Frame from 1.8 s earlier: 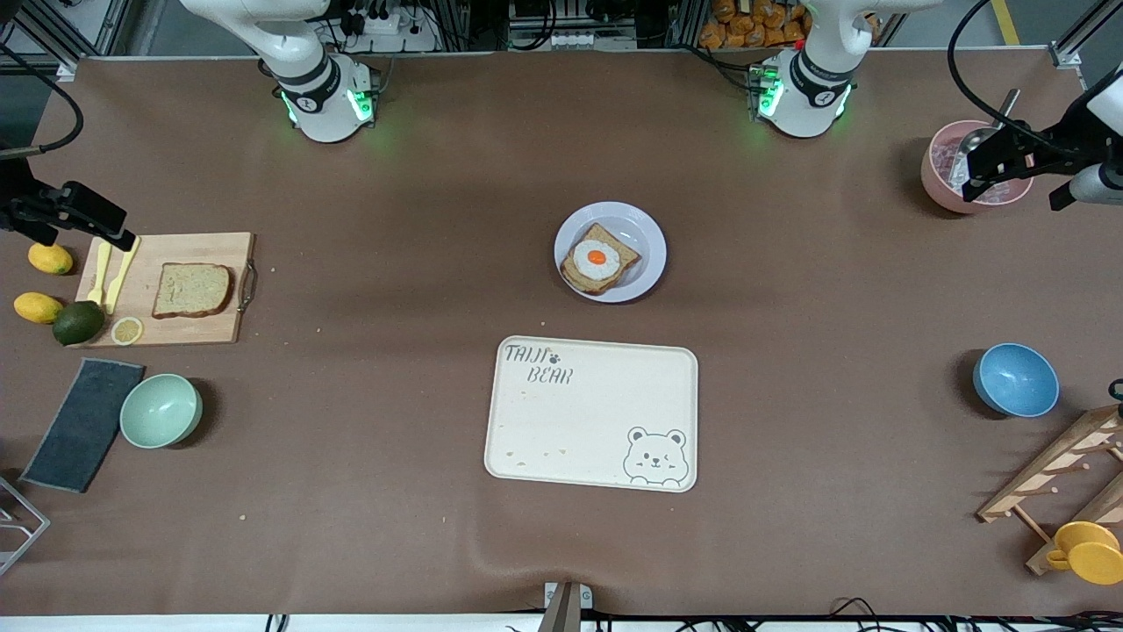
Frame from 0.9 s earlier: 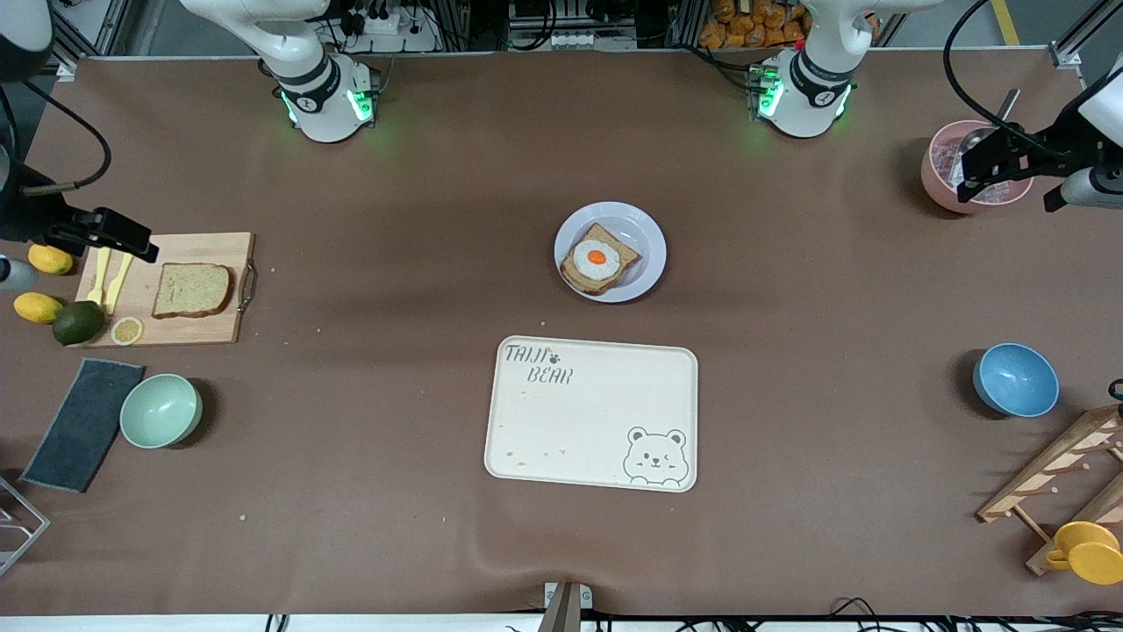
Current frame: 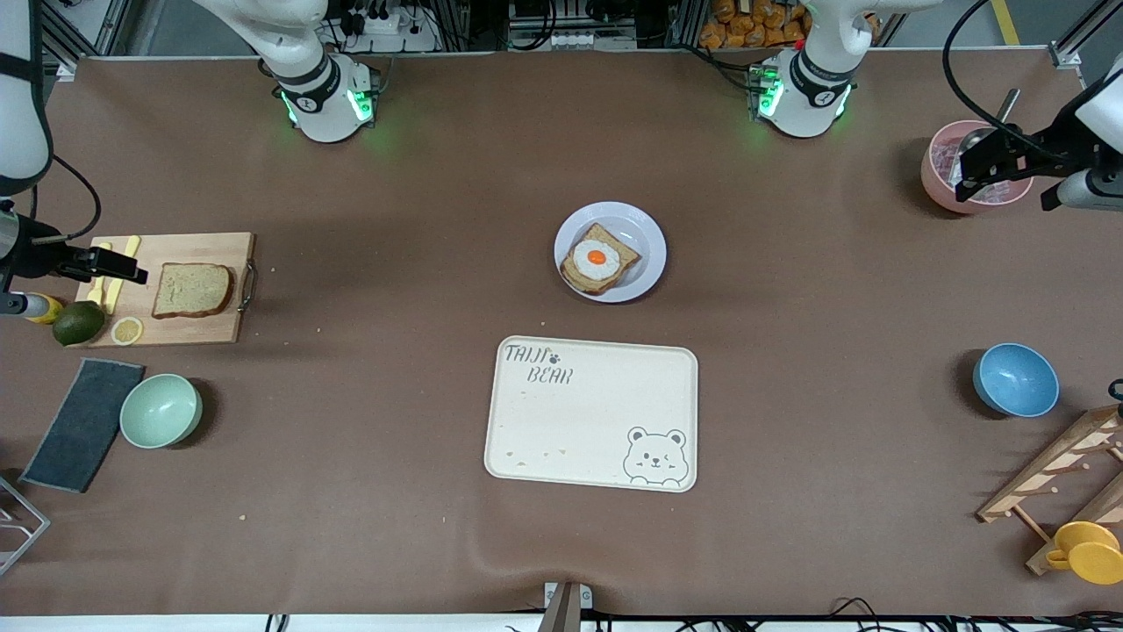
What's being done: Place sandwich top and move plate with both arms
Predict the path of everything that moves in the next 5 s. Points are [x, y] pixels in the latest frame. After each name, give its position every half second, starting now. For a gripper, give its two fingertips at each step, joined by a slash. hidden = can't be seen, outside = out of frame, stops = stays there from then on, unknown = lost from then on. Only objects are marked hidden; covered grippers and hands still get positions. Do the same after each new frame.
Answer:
plain bread slice: [193, 290] [193, 290] [193, 290] [193, 290] [194, 290] [202, 290] [252, 292] [342, 295] [427, 290] [505, 272] [572, 256]
robot's right gripper: [93, 277]/[144, 278] [118, 292]/[152, 289] [128, 297]/[157, 292] [142, 301]/[166, 295] [160, 292]/[170, 290] [171, 294]/[175, 292] [187, 291]/[189, 290] [280, 305]/[282, 305] [397, 293]/[399, 292] [489, 278]/[492, 277] [541, 257]/[543, 256]

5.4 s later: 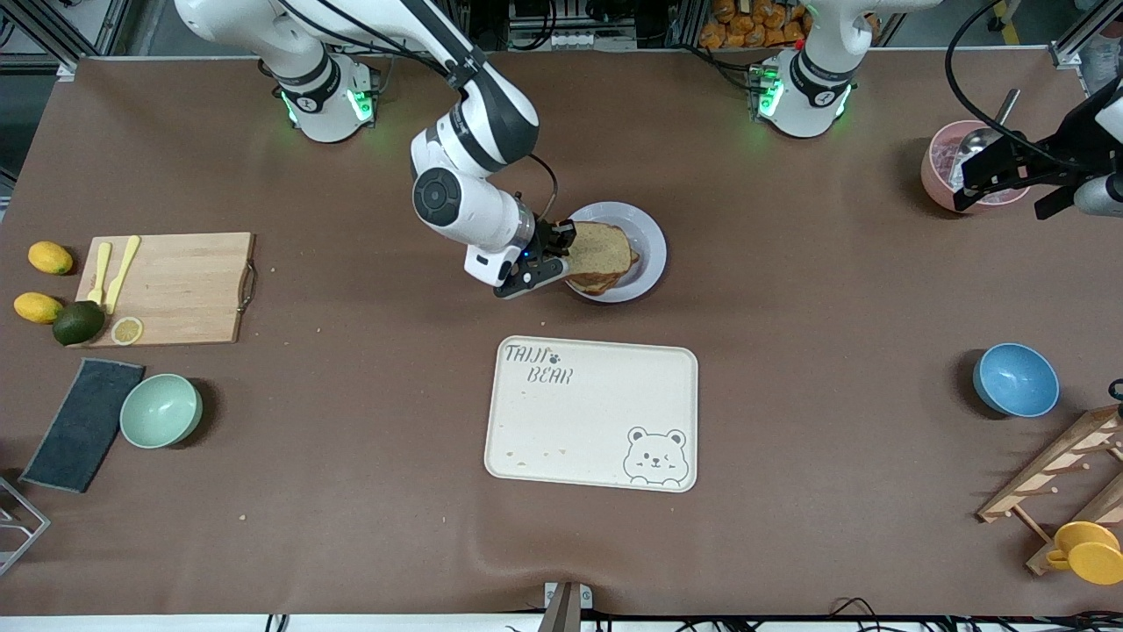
robot's left gripper: [959, 204]/[1033, 212] [959, 204]/[1033, 212] [959, 204]/[1033, 212] [957, 205]/[1031, 213] [957, 206]/[1031, 213] [956, 207]/[1029, 214] [955, 208]/[1028, 215] [954, 208]/[1027, 216] [950, 212]/[1023, 219] [951, 214]/[1024, 221] [912, 232]/[976, 242]
robot's right gripper: [562, 251]/[565, 249] [569, 253]/[575, 250] [548, 266]/[586, 257] [429, 293]/[474, 293] [280, 298]/[325, 299] [154, 309]/[200, 302] [103, 303]/[155, 292] [101, 290]/[162, 287] [89, 242]/[156, 246] [86, 239]/[153, 242] [88, 233]/[154, 236]

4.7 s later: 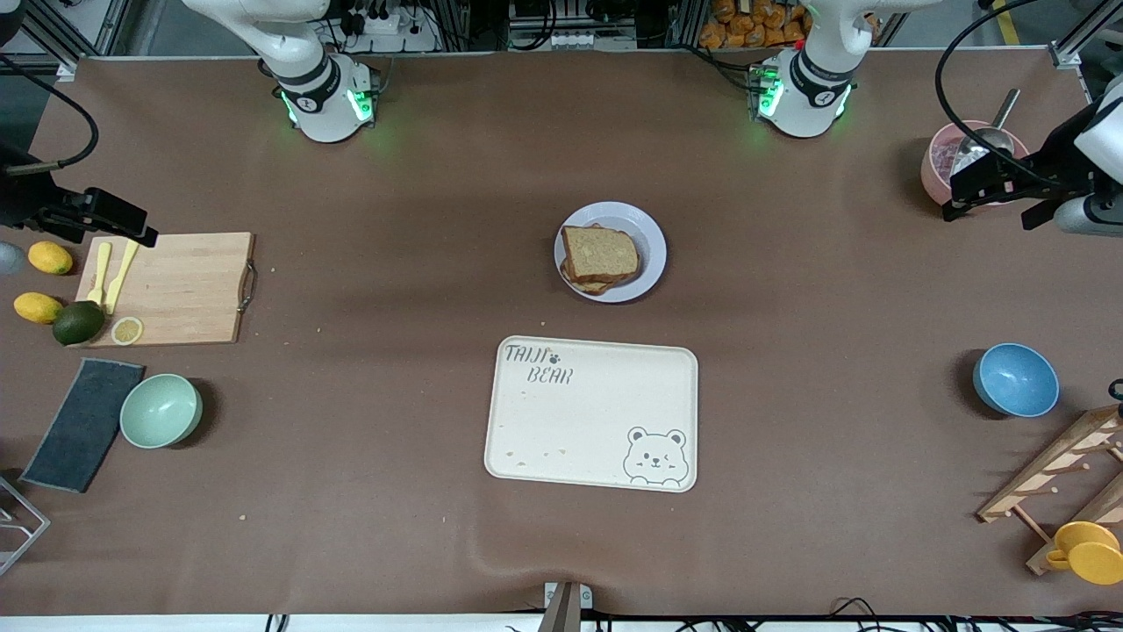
robot's left gripper: [948, 215]/[1020, 223] [867, 245]/[924, 256] [787, 251]/[826, 268] [731, 250]/[759, 270] [694, 251]/[716, 272] [666, 250]/[688, 270] [650, 246]/[671, 265] [648, 247]/[667, 267] [643, 241]/[661, 261] [638, 239]/[654, 257] [641, 247]/[644, 250]

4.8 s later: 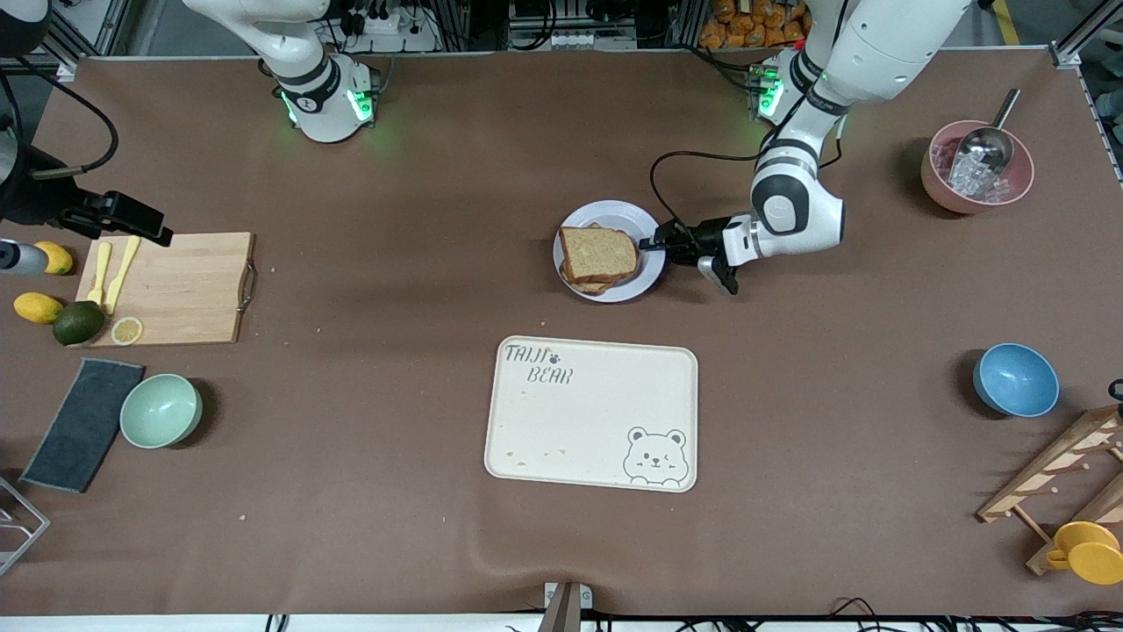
plain bread slice: [598, 253] [606, 251] [615, 249] [623, 256] [631, 299] [635, 349] [623, 392] [604, 405] [598, 404] stops
white round plate: [609, 251] [616, 255] [624, 259] [632, 270] [642, 309] [649, 357] [639, 400] [620, 412] [615, 410] stops
toast with fried egg: [598, 260] [606, 264] [613, 269] [622, 281] [633, 326] [640, 378] [630, 422] [612, 434] [606, 432] stops
robot's left gripper: [639, 244]/[647, 252] [643, 247]/[645, 249] [656, 253]/[657, 254] [667, 262]/[667, 263] [673, 293]/[674, 294] [687, 345]/[688, 345] [671, 386]/[672, 387] [648, 392]/[649, 391] [641, 388]/[643, 388] [639, 393]/[645, 392] [646, 398]/[659, 396]

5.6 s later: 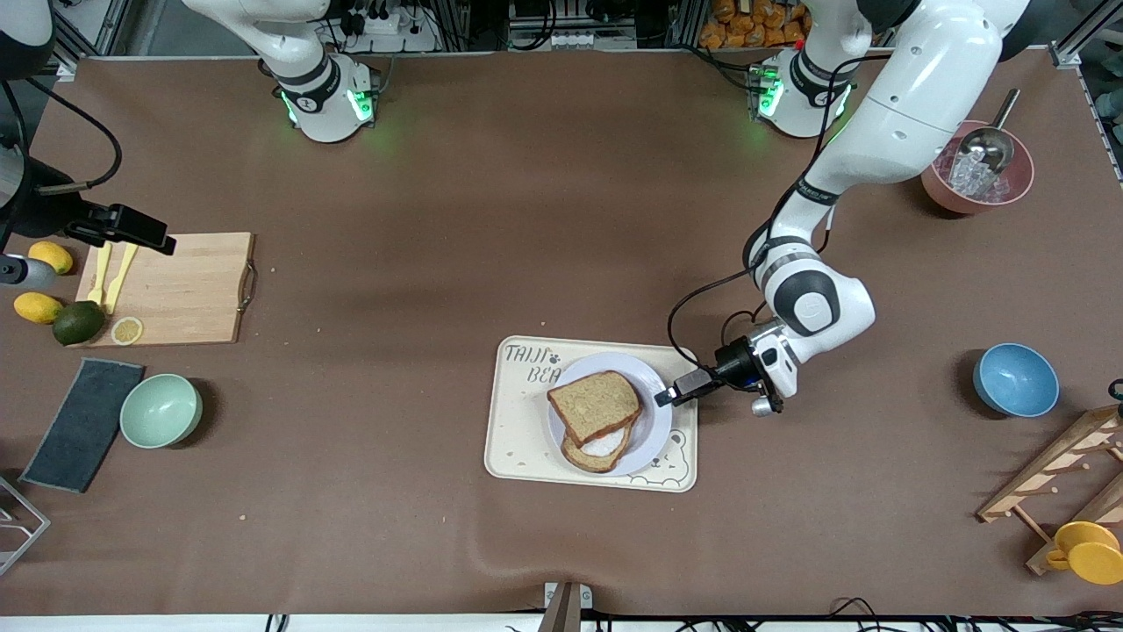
robot's left gripper: [657, 403]/[671, 402] [680, 401]/[703, 405] [759, 407]/[789, 418] [786, 391]/[822, 409] [829, 348]/[872, 370] [884, 285]/[939, 306] [950, 238]/[1022, 250] [954, 234]/[1029, 246] [960, 219]/[1037, 230] [954, 221]/[1029, 225] [953, 220]/[1028, 226]

